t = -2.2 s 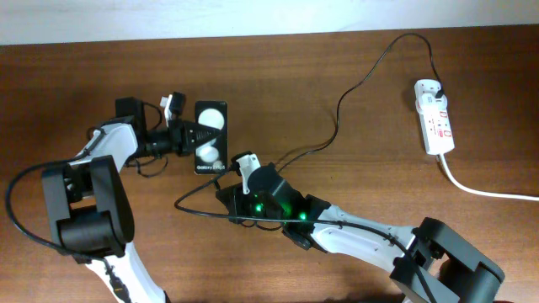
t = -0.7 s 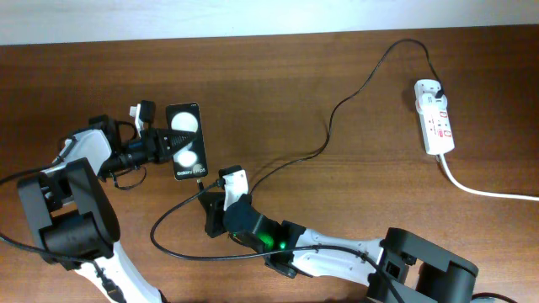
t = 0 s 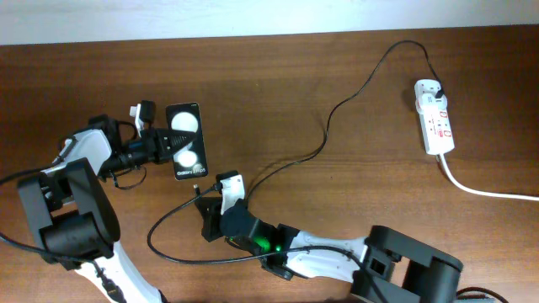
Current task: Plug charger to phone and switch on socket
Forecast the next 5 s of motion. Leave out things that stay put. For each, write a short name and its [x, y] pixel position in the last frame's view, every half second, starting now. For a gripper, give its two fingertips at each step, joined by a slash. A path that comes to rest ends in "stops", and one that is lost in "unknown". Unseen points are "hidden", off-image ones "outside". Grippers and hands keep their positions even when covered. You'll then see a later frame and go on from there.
black phone: [187, 141] [196, 140] [197, 139] [198, 139] [199, 139] [198, 137] [197, 135] [195, 132] [196, 133] [202, 138] [219, 141]
robot's left gripper: [195, 135]/[195, 134] [205, 134]/[205, 134] [205, 133]/[205, 133] [205, 132]/[204, 132] [207, 132]/[207, 132] [207, 132]/[207, 132] [205, 129]/[205, 129] [204, 127]/[204, 127] [203, 126]/[203, 126] [206, 130]/[206, 130] [233, 137]/[233, 137]
robot's right gripper: [197, 201]/[198, 200] [202, 194]/[202, 193] [202, 192]/[202, 192] [202, 192]/[202, 192] [203, 191]/[203, 191] [205, 189]/[205, 189] [203, 185]/[204, 185] [199, 181]/[200, 181] [199, 180]/[199, 180] [215, 186]/[255, 174] [263, 170]/[303, 167]

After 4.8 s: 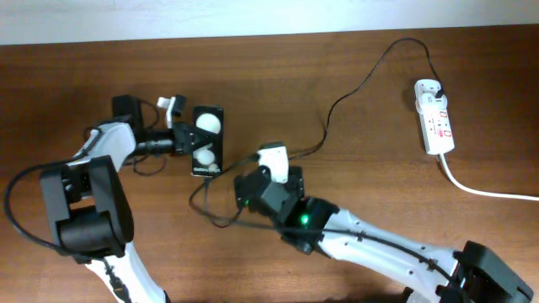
black phone: [207, 141] [232, 141] [239, 144] stops
black charger cable: [325, 135] [335, 138] stops
robot's left gripper: [216, 136]/[216, 136] [239, 139]/[240, 139] [226, 137]/[245, 135] [202, 116]/[228, 111] [173, 121]/[203, 110] stops
robot's right gripper: [240, 176]/[281, 169] [263, 170]/[303, 166] [263, 170]/[303, 166] [263, 170]/[304, 167] [272, 177]/[312, 173] [411, 95]/[458, 117] [415, 124]/[456, 140] [466, 105]/[501, 131] [447, 117]/[478, 139] [444, 113]/[474, 136] [442, 116]/[473, 137]

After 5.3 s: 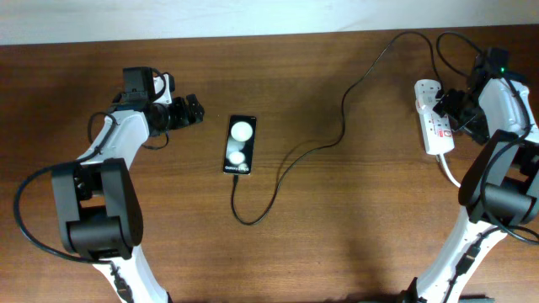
robot's left gripper: [173, 121]/[203, 110] [173, 121]/[203, 110] [173, 121]/[203, 110] [173, 121]/[203, 110] [173, 121]/[203, 110] [173, 121]/[203, 110] [177, 120]/[208, 110] [168, 87]/[204, 79] [155, 77]/[196, 73] [190, 164]/[224, 168] [190, 181]/[224, 187]
robot's right gripper: [440, 117]/[472, 138] [444, 114]/[474, 137] [440, 115]/[469, 139] [420, 119]/[456, 133] stops

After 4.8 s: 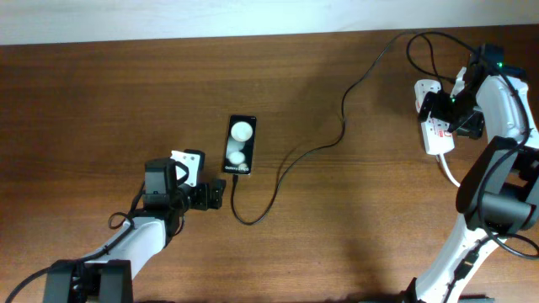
robot's left gripper: [191, 178]/[225, 183] [181, 202]/[216, 208] [179, 216]/[215, 224] [157, 187]/[202, 197] [145, 189]/[191, 193] stops
robot's right gripper: [420, 119]/[456, 133] [420, 119]/[456, 133] [420, 119]/[456, 132] [420, 120]/[456, 132] [420, 120]/[456, 132] [420, 120]/[456, 132] [420, 120]/[456, 132] [420, 120]/[456, 132] [441, 74]/[487, 86] [421, 66]/[473, 72] [387, 148]/[430, 150]

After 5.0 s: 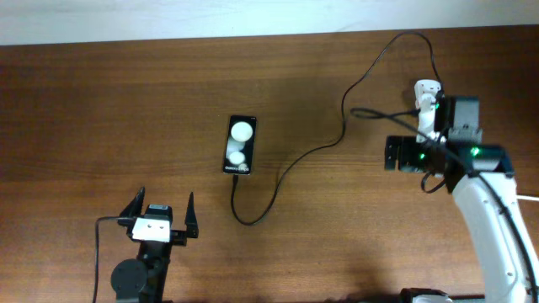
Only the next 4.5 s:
robot's right gripper: [387, 148]/[430, 150] [371, 178]/[410, 178] [370, 190]/[409, 189] [370, 202]/[408, 201] [375, 186]/[417, 182] stops

